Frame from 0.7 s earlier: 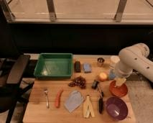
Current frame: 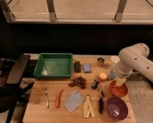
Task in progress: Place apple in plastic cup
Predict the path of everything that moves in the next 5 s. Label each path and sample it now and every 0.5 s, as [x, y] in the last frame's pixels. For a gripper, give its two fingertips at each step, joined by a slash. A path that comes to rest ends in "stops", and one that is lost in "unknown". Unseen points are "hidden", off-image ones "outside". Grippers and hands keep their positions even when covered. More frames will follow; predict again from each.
red-yellow apple: [103, 77] [103, 77] [103, 77] [103, 77] [103, 77] [103, 77] [103, 77] [103, 77] [102, 77] [103, 77] [103, 72]
robot's right gripper: [118, 86]/[114, 72] [118, 86]/[114, 72] [118, 86]/[114, 72] [118, 86]/[114, 72] [118, 86]/[114, 72] [109, 82]/[104, 69] [101, 82]/[97, 70] [103, 80]/[99, 69] [105, 83]/[101, 72] [103, 82]/[101, 75] [102, 74]/[101, 73]

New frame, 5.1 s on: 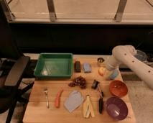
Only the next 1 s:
red-yellow apple: [103, 71] [107, 69] [112, 67]
robot's right gripper: [102, 72]/[102, 72] [110, 67]/[110, 66] [114, 70]/[113, 63]

